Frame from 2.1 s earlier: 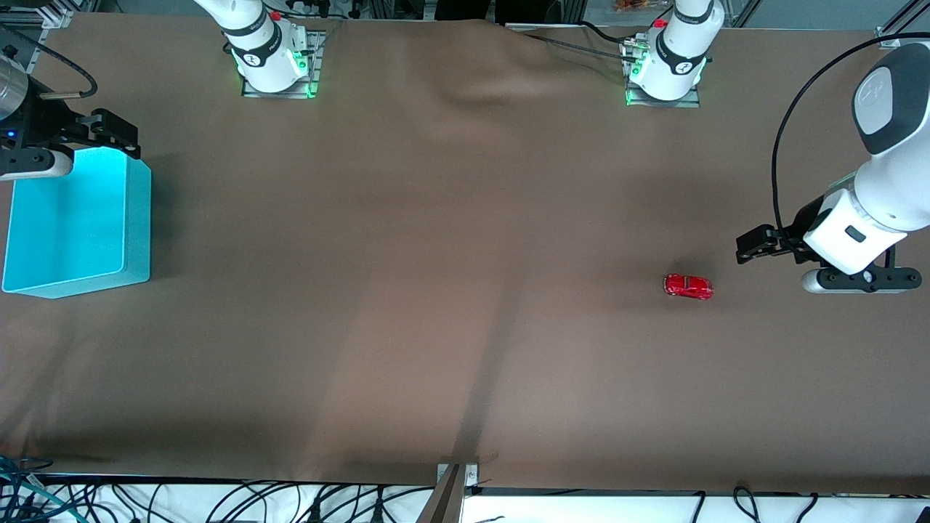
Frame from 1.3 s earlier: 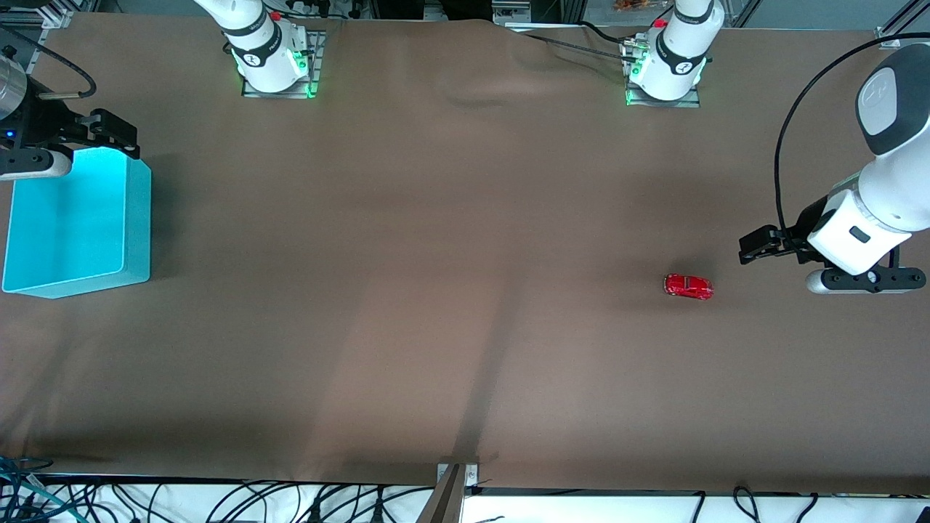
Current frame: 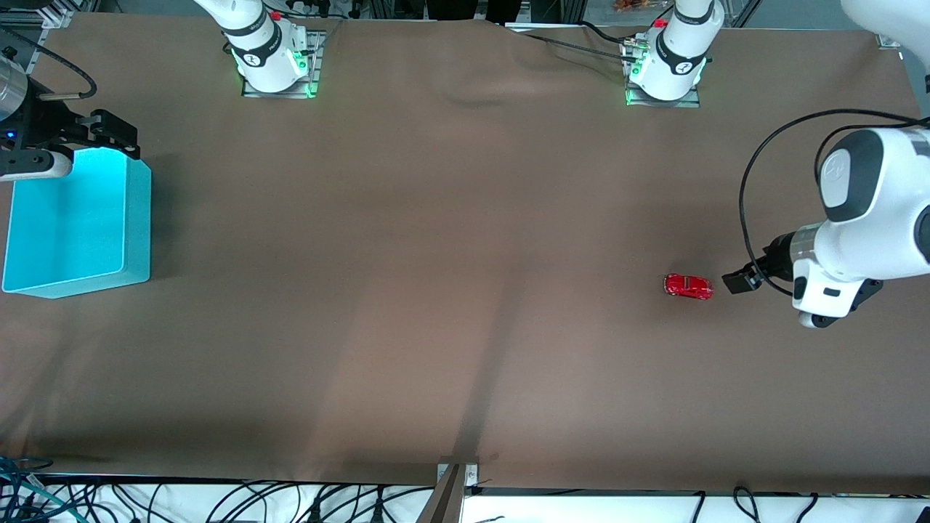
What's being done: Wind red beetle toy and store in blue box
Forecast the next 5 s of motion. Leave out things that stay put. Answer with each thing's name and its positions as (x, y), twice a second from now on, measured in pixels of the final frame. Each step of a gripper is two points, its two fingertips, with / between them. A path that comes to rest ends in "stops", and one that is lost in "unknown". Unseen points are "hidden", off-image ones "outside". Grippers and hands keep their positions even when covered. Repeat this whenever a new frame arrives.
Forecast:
red beetle toy car: (689, 286) (689, 286) (689, 286) (689, 286) (689, 286) (689, 286) (689, 286) (688, 285) (667, 282) (628, 272) (623, 267)
right gripper: (731, 292)/(724, 278) (713, 307)/(728, 264) (711, 314)/(718, 270) (703, 309)/(707, 268) (698, 305)/(699, 266) (694, 303)/(696, 264) (690, 302)/(692, 263) (690, 296)/(693, 270) (671, 292)/(674, 269) (631, 282)/(634, 259) (625, 278)/(628, 256)

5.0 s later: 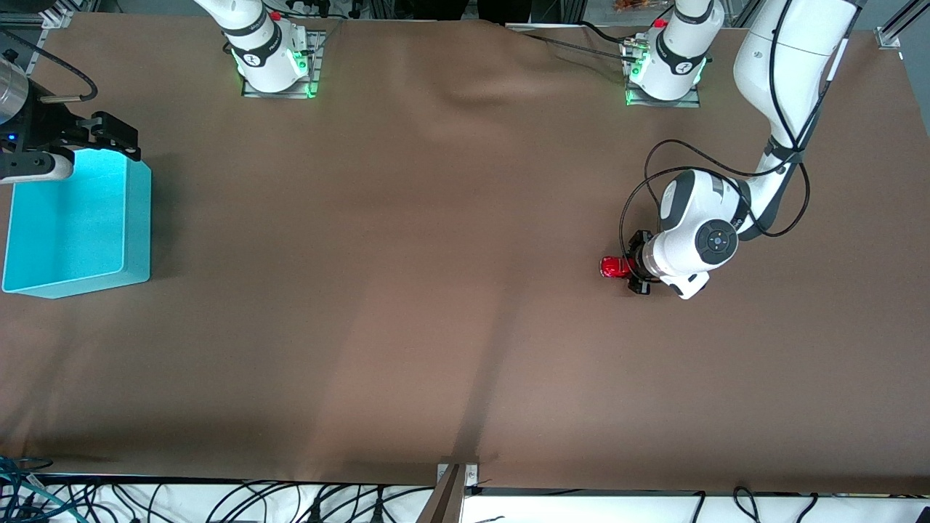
red beetle toy car: (623, 267) (635, 270) (653, 274) (671, 277) (685, 279) (694, 280) (696, 280) (698, 281) (699, 282) (640, 272) (487, 247)
right gripper: (625, 278)/(628, 256) (637, 280)/(640, 258) (655, 284)/(658, 262) (673, 287)/(676, 265) (688, 289)/(691, 268) (697, 291)/(700, 269) (699, 291)/(702, 269) (701, 291)/(703, 269) (702, 293)/(705, 270) (700, 305)/(704, 267) (703, 310)/(708, 269)

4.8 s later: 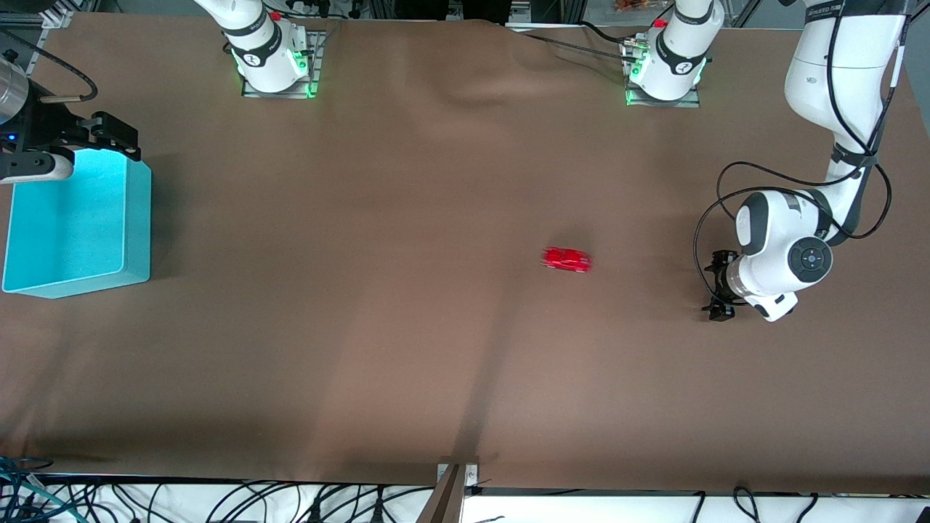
red beetle toy car: (567, 260) (368, 227) (212, 207) (180, 201) stops
left gripper: (141, 155)/(137, 134) (141, 155)/(137, 134) (141, 155)/(137, 134) (141, 155)/(137, 134) (141, 155)/(137, 134) (141, 157)/(138, 135) (140, 158)/(137, 136) (135, 169)/(134, 152) (124, 189)/(127, 179) (91, 205)/(98, 196) (79, 222)/(85, 205)
right gripper: (702, 309)/(706, 269) (706, 311)/(710, 269) (703, 307)/(713, 264) (717, 301)/(741, 262) (731, 292)/(732, 275) (743, 277)/(741, 260) (741, 268)/(739, 249) (742, 253)/(741, 231) stops

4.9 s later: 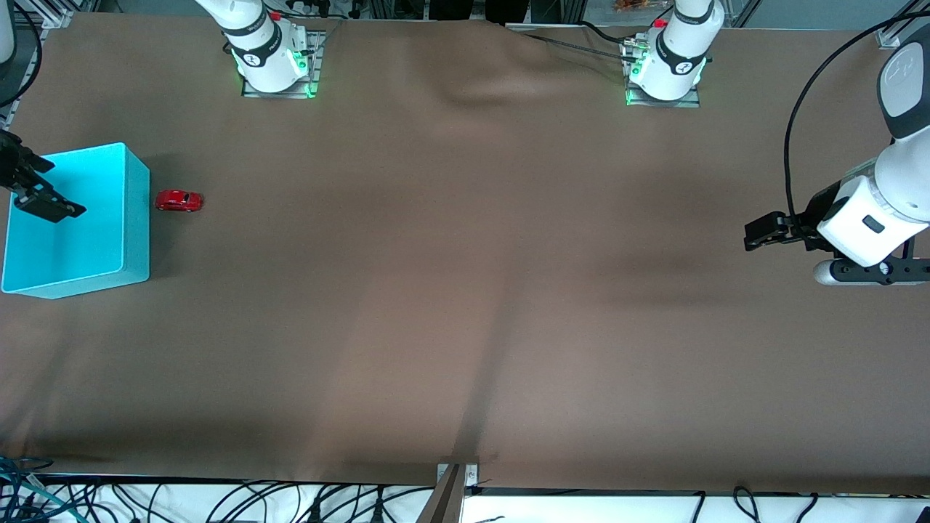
left gripper: (73, 219)/(84, 209) (103, 234)/(86, 186) (115, 230)/(102, 183) (130, 230)/(123, 186) (144, 229)/(140, 186) (158, 223)/(155, 184) (169, 219)/(169, 182) (177, 219)/(176, 183) (180, 218)/(180, 183) (176, 211)/(176, 189) (174, 209)/(174, 189)
right gripper: (745, 250)/(744, 227) (744, 248)/(743, 225) (745, 248)/(744, 224) (744, 247)/(742, 221) (741, 244)/(739, 217) (738, 243)/(737, 214) (740, 243)/(738, 214) (740, 243)/(738, 214) (738, 243)/(737, 214) (729, 240)/(728, 211) (729, 240)/(728, 211)

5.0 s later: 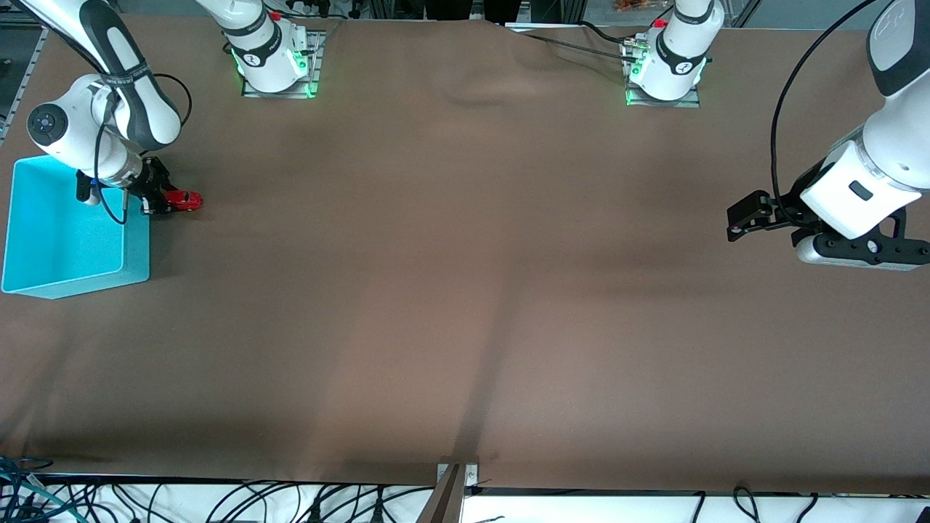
red beetle toy car: (179, 200) (177, 197) (174, 193) (173, 188) (171, 180) (154, 169) (126, 163) (96, 155) (77, 156) (77, 170) (82, 184)
left gripper: (174, 209)/(174, 189) (171, 206)/(172, 186) (167, 201)/(169, 181) (166, 196)/(166, 177) (166, 190)/(163, 171) (155, 180)/(147, 163) (132, 170)/(121, 157) (104, 160)/(92, 150) (86, 159)/(74, 151) (86, 173)/(75, 164) (92, 187)/(80, 179)

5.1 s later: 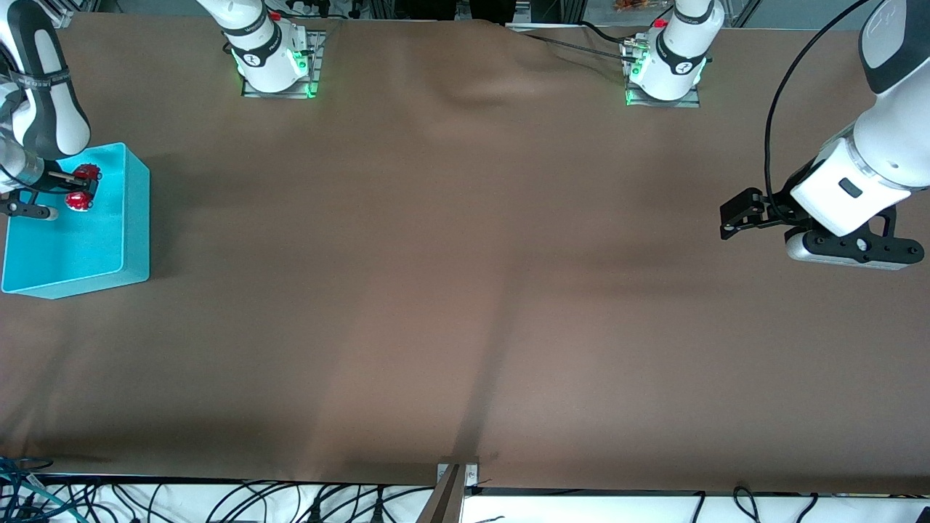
red beetle toy car: (83, 187) (96, 200) (101, 204) stops
left gripper: (93, 190)/(81, 182) (105, 202)/(93, 194) (110, 207)/(98, 198) (115, 210)/(107, 197) (115, 210)/(107, 197) (108, 202)/(99, 192) (90, 185)/(82, 176) (61, 157)/(54, 146) (46, 133)/(39, 119) (76, 147)/(70, 132) (89, 155)/(85, 141)

